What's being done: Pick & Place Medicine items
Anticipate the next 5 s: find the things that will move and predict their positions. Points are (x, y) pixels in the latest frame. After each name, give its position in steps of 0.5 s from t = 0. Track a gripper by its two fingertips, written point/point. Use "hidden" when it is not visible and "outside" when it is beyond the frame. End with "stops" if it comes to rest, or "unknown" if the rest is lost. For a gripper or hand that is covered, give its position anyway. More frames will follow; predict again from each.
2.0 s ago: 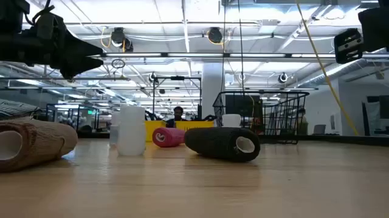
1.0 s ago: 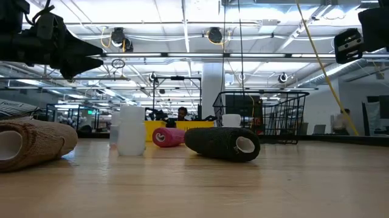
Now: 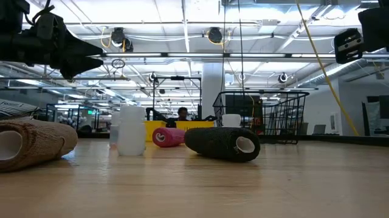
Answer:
robot's left gripper: (105, 63)/(103, 52) (105, 63)/(103, 52) (105, 63)/(103, 52) (105, 63)/(103, 52) (105, 60)/(103, 48) (105, 58)/(103, 46) (107, 58)/(107, 46) (119, 46)/(116, 33) (117, 80)/(113, 78) (101, 95)/(99, 95) outside

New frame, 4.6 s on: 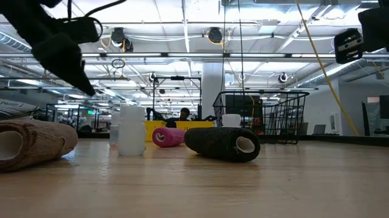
grey patterned fabric pouch: (11, 119) (11, 119) (11, 119) (12, 117) (17, 115) (21, 114) (16, 106) (27, 53) (49, 17) (88, 8) (132, 5)
brown bandage roll: (32, 144) (32, 144) (32, 144) (32, 144) (42, 145) (47, 145) (44, 145) (37, 145) (33, 145) stops
robot's left gripper: (96, 94)/(95, 94) outside outside outside outside outside outside outside outside outside outside

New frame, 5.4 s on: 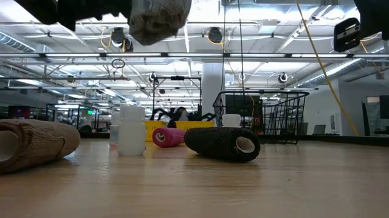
grey patterned fabric pouch: (160, 12) (173, 19) (194, 26) (196, 29) (197, 29) (195, 31) (193, 32) (194, 33) stops
robot's left gripper: outside (169, 3)/outside (189, 16)/(187, 13) (191, 15)/(190, 12) (193, 15)/(191, 12) (192, 17)/(191, 14) stops
robot's right gripper: (359, 22)/(359, 22) (341, 31)/(341, 31) (308, 36)/(308, 36) (274, 21)/(276, 36) (220, 17)/(220, 37) (203, 9)/(201, 30) (192, 13)/(192, 34) (191, 17)/(193, 36) (191, 19)/(194, 37) (191, 19)/(194, 37) (192, 30)/(193, 35)

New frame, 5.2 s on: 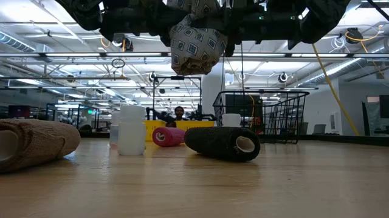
grey patterned fabric pouch: (197, 35) (197, 35) (196, 35) (215, 44) (233, 53) (245, 67) (252, 76) (252, 74) (251, 73) (255, 79) (263, 88)
robot's left gripper: (193, 18)/(192, 15) (195, 21)/(193, 14) (185, 8)/outside (148, 13)/outside (138, 39)/(139, 25) (128, 39)/(129, 26) stops
robot's right gripper: (192, 31)/(193, 35) (192, 31)/(193, 35) (192, 31)/(193, 35) (216, 31)/(217, 34) (231, 58)/(233, 60) (243, 68)/(245, 71) (249, 78)/(250, 80) (248, 76)/(249, 79) (246, 74)/(247, 77) (251, 80)/(252, 83) (261, 94)/(264, 95)

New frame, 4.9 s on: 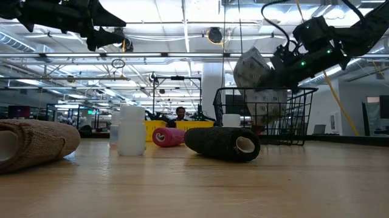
grey patterned fabric pouch: (261, 88) (270, 88) (264, 87) (263, 94) (266, 108) (269, 122) stops
black wire basket: (264, 116) (278, 116) stops
robot's left gripper: (126, 39)/(126, 24) (126, 38)/(126, 24) (126, 38)/(126, 23) (126, 38)/(126, 23) (126, 38)/(126, 23) (126, 39)/(126, 23) (123, 34)/(123, 18) (103, 20)/(102, 3) (103, 22)/(103, 4) (104, 21)/(102, 1) (104, 21)/outside
robot's right gripper: (258, 92)/(260, 93) (269, 95)/(272, 95) (255, 86)/(257, 89) (264, 97)/(268, 101) (264, 105)/(273, 111) (254, 92)/(264, 100) (254, 48)/(259, 60) outside/(284, 7) outside/(300, 4) (337, 2)/(337, 3) (344, 18)/(344, 18)

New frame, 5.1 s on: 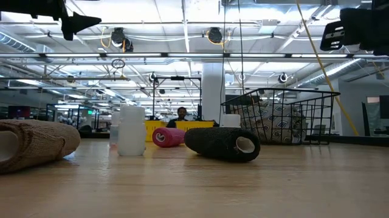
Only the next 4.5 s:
robot's left gripper: (104, 21)/outside (111, 42)/(111, 23) (121, 48)/(118, 26) (124, 55)/(116, 44) (129, 95)/(124, 93) (127, 118)/(126, 121) (121, 123)/(121, 125) (121, 123)/(119, 125) (124, 122)/(124, 123) (124, 122)/(124, 122)
robot's right gripper: (345, 19)/(345, 19) (326, 48)/(326, 48) (327, 48)/(326, 49) (327, 49)/(326, 49) (327, 45)/(326, 46) stops

